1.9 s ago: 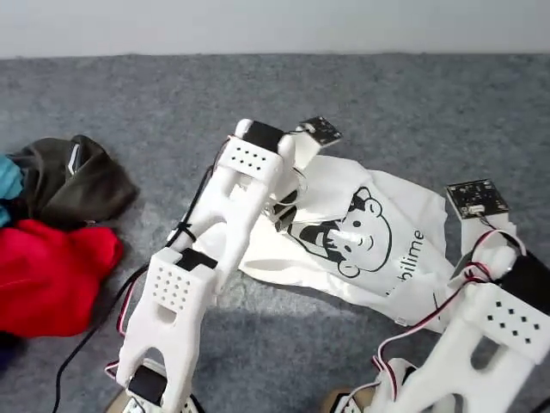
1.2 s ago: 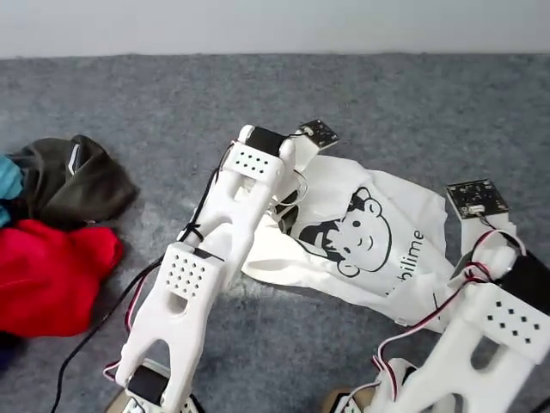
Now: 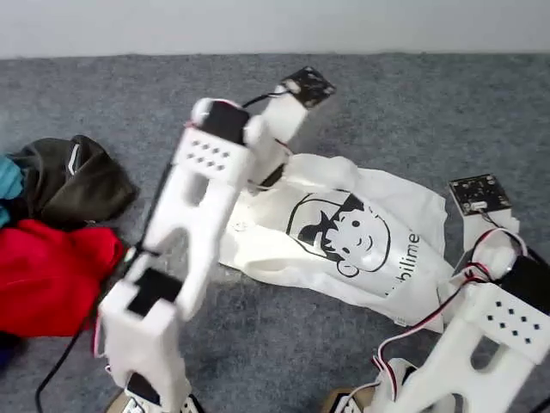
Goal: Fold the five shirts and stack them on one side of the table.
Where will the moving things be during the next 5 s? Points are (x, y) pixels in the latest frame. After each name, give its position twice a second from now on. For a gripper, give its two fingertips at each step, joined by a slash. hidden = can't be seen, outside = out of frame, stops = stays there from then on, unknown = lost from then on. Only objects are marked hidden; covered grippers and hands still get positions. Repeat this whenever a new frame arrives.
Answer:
white T-shirt with cartoon face print: (340, 237) (302, 241) (304, 243) (304, 244) (304, 244) (304, 245) (305, 244) (309, 231) (314, 199) (314, 163) (437, 223)
left gripper: (256, 191)/(249, 187) (153, 182)/(146, 179) (161, 196)/(154, 193) (160, 200)/(153, 196) (159, 202)/(153, 198) (158, 206)/(151, 202) (158, 203)/(151, 200) (153, 181)/(145, 178) (115, 115)/(106, 109) (39, 45)/(25, 33) outside
right gripper: (447, 288)/(460, 291) (407, 277)/(430, 277) (361, 254)/(387, 248) (320, 198)/(346, 191) (311, 201)/(337, 194) (299, 207)/(319, 201) (308, 201)/(316, 198) (351, 158)/(360, 156) (433, 115)/(442, 113) (541, 90)/(548, 90) outside

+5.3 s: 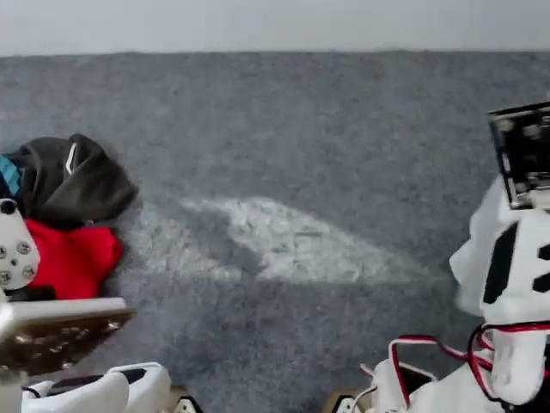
white T-shirt with cartoon face print: (511, 241) (344, 176) (301, 194) (318, 216) (325, 222) stops
left gripper: outside outside (26, 176)/(4, 172) (139, 228)/(111, 217) (225, 217)/(197, 204) (263, 216)/(235, 200) (268, 209)/(241, 194) (262, 213)/(238, 197) (263, 230)/(240, 215) (253, 225)/(243, 218) (254, 211)/(247, 206)
right gripper: outside (449, 0)/(490, 0) (363, 90)/(379, 85) (392, 173)/(401, 173) (394, 213)/(403, 215) (392, 219)/(400, 221) (392, 219)/(400, 221) (392, 219)/(400, 221) (392, 219)/(400, 221) (392, 219)/(400, 221) (397, 214)/(405, 216)

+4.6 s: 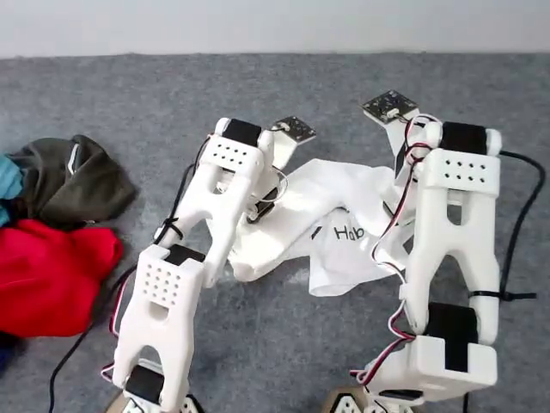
white T-shirt with cartoon face print: (327, 223) (327, 221) (322, 213) (324, 221) (323, 222) (322, 222) (320, 221) (298, 185) (288, 145) (284, 148) (272, 177)
left gripper: (251, 223)/(244, 218) (255, 208)/(247, 203) (247, 187)/(238, 182) (247, 219)/(238, 213) (245, 220)/(236, 215) (241, 211)/(233, 205) (238, 201)/(230, 196) (171, 105)/(163, 101) (93, 29)/(82, 27) (32, 6)/(20, 7) (5, 12)/(0, 15)
right gripper: (392, 219)/(400, 221) (398, 213)/(407, 214) (411, 190)/(419, 192) (398, 197)/(406, 199) (394, 200)/(402, 201) (394, 200)/(403, 201) (394, 200)/(403, 201) (442, 160)/(451, 161) (504, 96)/(514, 94) (540, 95)/(548, 96) (546, 139)/(548, 143)

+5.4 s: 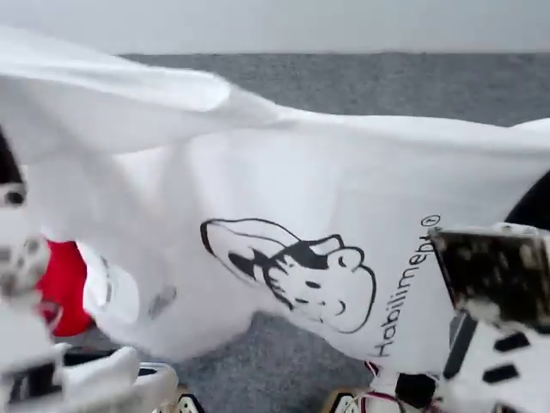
white T-shirt with cartoon face print: (258, 215) (337, 268) (334, 270) (331, 271) (331, 271) (330, 273) (327, 278) (326, 279) (326, 279) (326, 279) (322, 272)
left gripper: outside (146, 24)/(112, 17) (221, 94)/(193, 85) (283, 157)/(260, 146) (286, 187)/(263, 175) (275, 205)/(260, 196) (250, 231)/(241, 225) (252, 221)/(232, 209) (252, 195)/(229, 187) (250, 194)/(235, 189) (235, 172)/(226, 169)
right gripper: (546, 172)/(548, 176) (449, 151)/(459, 148) (445, 174)/(454, 173) (441, 196)/(449, 196) stops

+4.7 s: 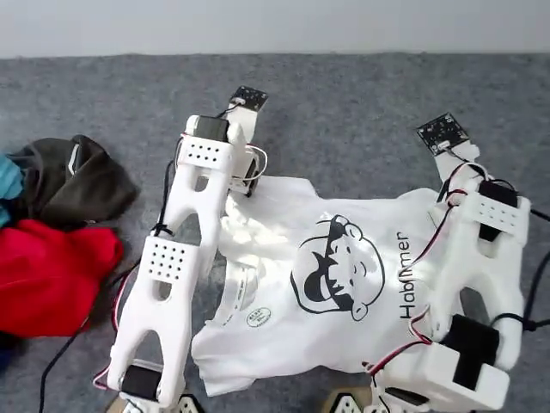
white T-shirt with cartoon face print: (326, 279) (320, 267) (326, 263) (326, 265) (325, 269) (322, 276) (320, 278) (320, 278) (319, 276) (316, 267) (312, 252)
left gripper: (248, 196)/(238, 193) (227, 157)/(218, 153) (215, 114)/(195, 107) (243, 157)/(221, 148) (253, 205)/(235, 196) (244, 226)/(229, 216) (241, 209)/(215, 199) (235, 187)/(212, 181) (235, 186)/(220, 182) (224, 154)/(213, 150) (205, 99)/(186, 93)
right gripper: (438, 202)/(447, 202) (439, 197)/(448, 197) (429, 168)/(438, 165) (417, 180)/(426, 179) (412, 198)/(421, 197) (411, 208)/(419, 208) (411, 209)/(419, 209) (410, 209)/(419, 209) (410, 209)/(418, 209) (413, 198)/(422, 198) (421, 170)/(430, 169)

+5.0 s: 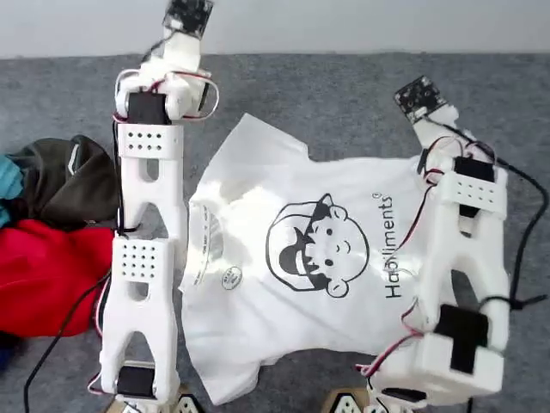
white T-shirt with cartoon face print: (312, 252) (312, 253) (311, 256) (311, 256) (311, 256) (310, 253) (304, 240) (304, 238) (304, 235) stops
left gripper: (205, 99)/(186, 93) (211, 123)/(189, 116) (215, 148)/(193, 141) (216, 183)/(195, 174) (222, 240)/(201, 229) (225, 275)/(206, 262) (223, 223)/(205, 213) (217, 221)/(198, 210) (211, 219)/(192, 207) stops
right gripper: (421, 170)/(430, 169) (415, 178)/(425, 177) (420, 200)/(437, 202) (419, 225)/(441, 227) (404, 256)/(426, 256) (390, 273)/(412, 271) (384, 234)/(406, 234) (382, 225)/(403, 225) (381, 217)/(401, 217) (384, 227)/(404, 226) (390, 248)/(411, 247)

